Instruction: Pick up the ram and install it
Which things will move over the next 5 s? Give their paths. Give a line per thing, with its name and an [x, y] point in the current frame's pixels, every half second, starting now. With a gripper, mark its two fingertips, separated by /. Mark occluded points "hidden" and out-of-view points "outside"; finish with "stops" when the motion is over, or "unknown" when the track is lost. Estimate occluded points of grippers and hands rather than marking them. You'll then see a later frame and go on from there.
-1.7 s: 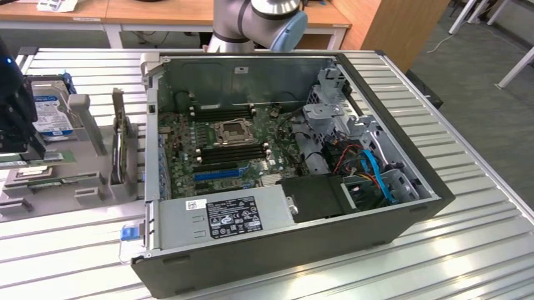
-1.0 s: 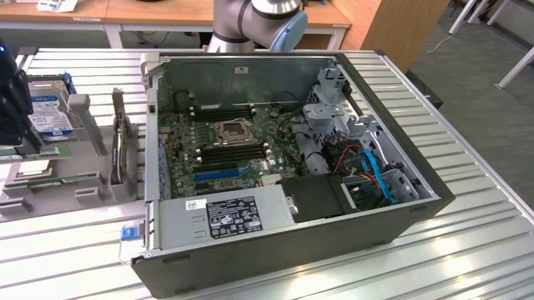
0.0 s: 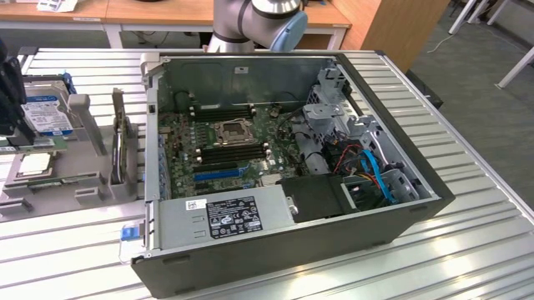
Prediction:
green RAM stick: [14, 147] [12, 143] [9, 139] [7, 136] [5, 131] [3, 127] [2, 123] [1, 120] [1, 117] stops
black robot gripper: [23, 145]/[25, 141] [20, 142]/[22, 138] [18, 138]/[19, 134] [15, 134]/[17, 130] [12, 130]/[14, 125] [10, 125]/[11, 121] [7, 122]/[9, 118] [5, 119]/[7, 115] [3, 116]/[4, 112] stops

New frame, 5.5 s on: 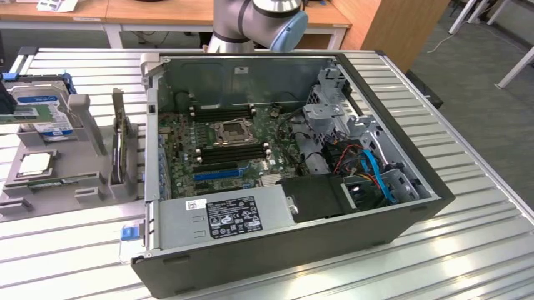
green RAM stick: [1, 115] [7, 114] [13, 114] [20, 113] [26, 113] [34, 112] [45, 112] [55, 111] [65, 111] [74, 110] [83, 110]
black robot gripper: [3, 114]/[5, 110] [13, 113]/[15, 109] [23, 113]/[24, 108] [32, 112]/[34, 108] [42, 111]/[44, 107] [52, 111]/[54, 106] [63, 110]/[64, 106] [74, 110]/[75, 106] [85, 109]/[86, 105] [94, 109]/[95, 104] [103, 108]/[104, 104]

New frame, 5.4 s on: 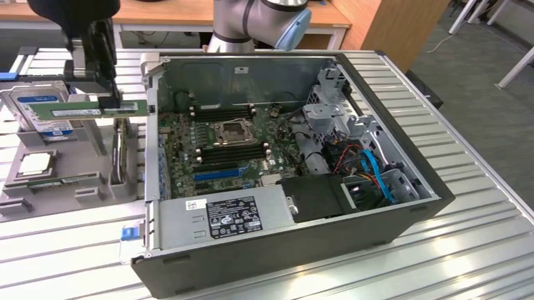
green RAM stick: [91, 109] [101, 109] [111, 108] [121, 108] [130, 107] [139, 107] [148, 106] [158, 106] [167, 105] [176, 104] [185, 104]
black robot gripper: [110, 107]/[111, 103] [120, 107]/[121, 103] [130, 107]/[131, 102] [140, 106]/[141, 102] [149, 106]/[150, 102] [158, 105]/[159, 101] [166, 105]/[167, 101] [176, 105]/[177, 101] [185, 104]/[186, 100] [194, 104]/[194, 99] [203, 103]/[203, 99]

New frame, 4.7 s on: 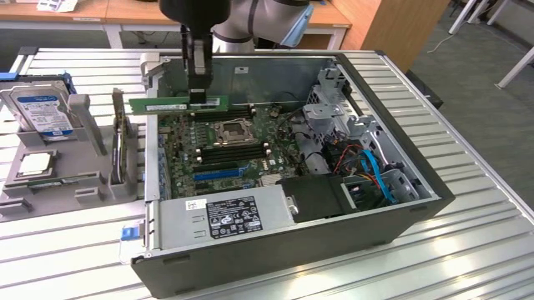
green RAM stick: [179, 104] [188, 104] [197, 104] [205, 103] [214, 103] [221, 103] [228, 103] [234, 103] stops
black robot gripper: [198, 103]/[198, 99] [207, 103]/[207, 98] [216, 102]/[216, 98] [224, 102]/[224, 97] [233, 102]/[232, 97] [240, 101]/[240, 97] [247, 101]/[247, 97] [254, 101]/[253, 97] [256, 100]/[255, 96] stops

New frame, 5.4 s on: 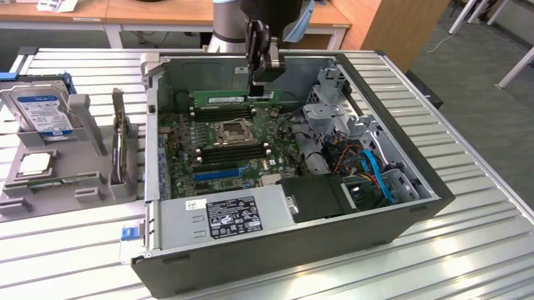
green RAM stick: [237, 99] [236, 93] [235, 88] [234, 84] [234, 83] [234, 82] [234, 82] [234, 85] [234, 89] [234, 92] [234, 96]
black robot gripper: [256, 96]/[255, 92] [254, 91]/[254, 87] [253, 86]/[252, 82] [251, 82]/[250, 77] [251, 81]/[250, 76] [251, 80]/[250, 76] [251, 80]/[250, 76] [251, 83]/[250, 79] [250, 86]/[250, 82] [250, 90]/[249, 86] [249, 93]/[249, 89]

